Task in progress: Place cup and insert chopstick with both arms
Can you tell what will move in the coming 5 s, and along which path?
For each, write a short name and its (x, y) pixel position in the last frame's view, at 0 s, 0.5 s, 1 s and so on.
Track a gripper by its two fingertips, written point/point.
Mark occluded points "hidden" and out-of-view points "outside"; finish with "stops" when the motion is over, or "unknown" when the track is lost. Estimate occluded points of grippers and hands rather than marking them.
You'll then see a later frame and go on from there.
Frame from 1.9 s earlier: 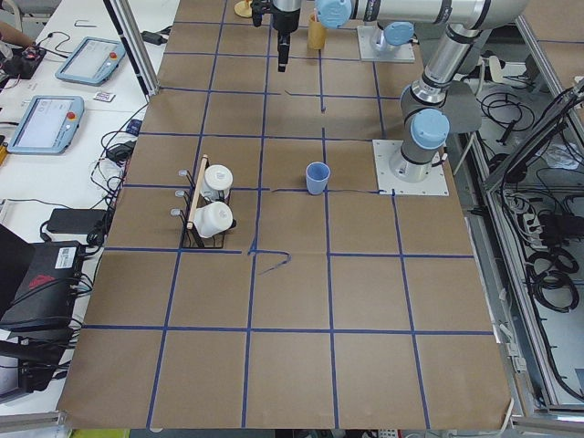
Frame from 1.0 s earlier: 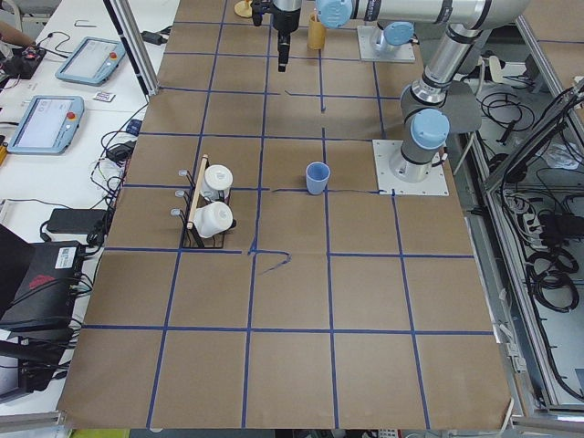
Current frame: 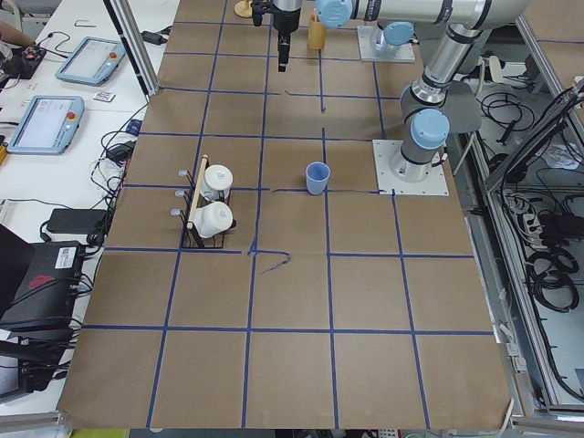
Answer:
robot's right gripper: outside outside outside outside (301, 6)/outside (304, 18)/(315, 8) (306, 21)/(316, 11) (310, 20)/(319, 12) (312, 21)/(321, 12) (314, 20)/(321, 14) (317, 18)/(319, 16)

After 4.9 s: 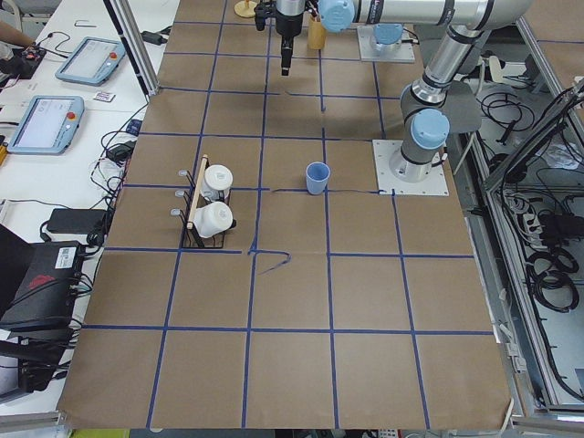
light blue cup: (317, 178) (317, 178) (317, 178) (317, 178) (317, 179) (316, 177) (306, 147) (295, 117) (267, 88) (256, 81) (255, 83)
bamboo chopstick holder: (317, 32) (313, 30) (309, 28) stops
robot's left gripper: (285, 76)/(285, 59) (291, 115)/(293, 97) (308, 153)/(308, 134) (318, 171)/(318, 153) (320, 175)/(320, 164) (318, 169)/(318, 168) (303, 142)/(303, 141) (286, 92)/(285, 91) (262, 70)/(262, 69) (255, 70)/(254, 70) (255, 77)/(252, 71)
robot's right gripper: (316, 19)/(320, 15) (318, 15)/(319, 14) (317, 5)/(319, 4) outside outside outside outside outside outside outside outside

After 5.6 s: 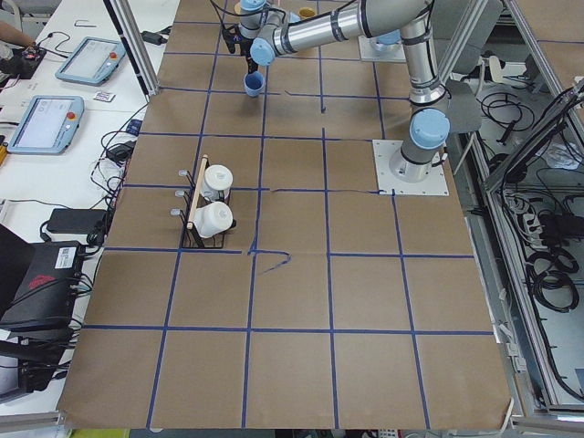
pink chopstick: hidden hidden hidden hidden hidden hidden (247, 8) (247, 16) (247, 26) (246, 37) (247, 43)
robot's left gripper: (250, 75)/(243, 58) (250, 77)/(243, 61) (251, 73)/(245, 57) (250, 69)/(243, 52) (247, 56)/(240, 38) (258, 56)/(255, 40) (273, 65)/(277, 49) (279, 69)/(283, 52) stops
robot's right gripper: outside outside outside outside outside outside outside outside outside (240, 14)/(242, 14) (243, 22)/(246, 22)

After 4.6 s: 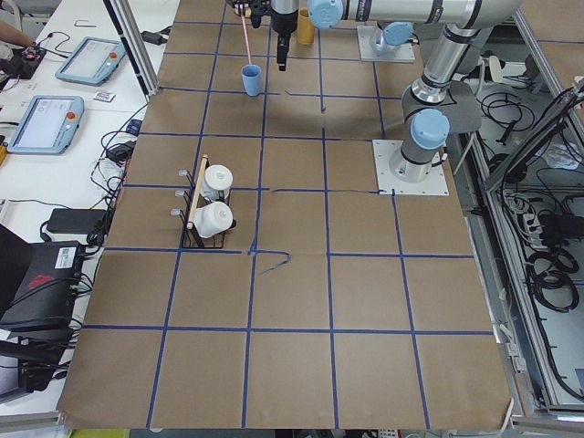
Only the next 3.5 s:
pink chopstick: (246, 39) (248, 44) (248, 51) (249, 58) (249, 63) stops
robot's right gripper: (241, 16)/(243, 16) (243, 23)/(246, 23) (241, 26)/(249, 26) (235, 22)/(259, 21) (246, 10)/(269, 10) outside outside outside

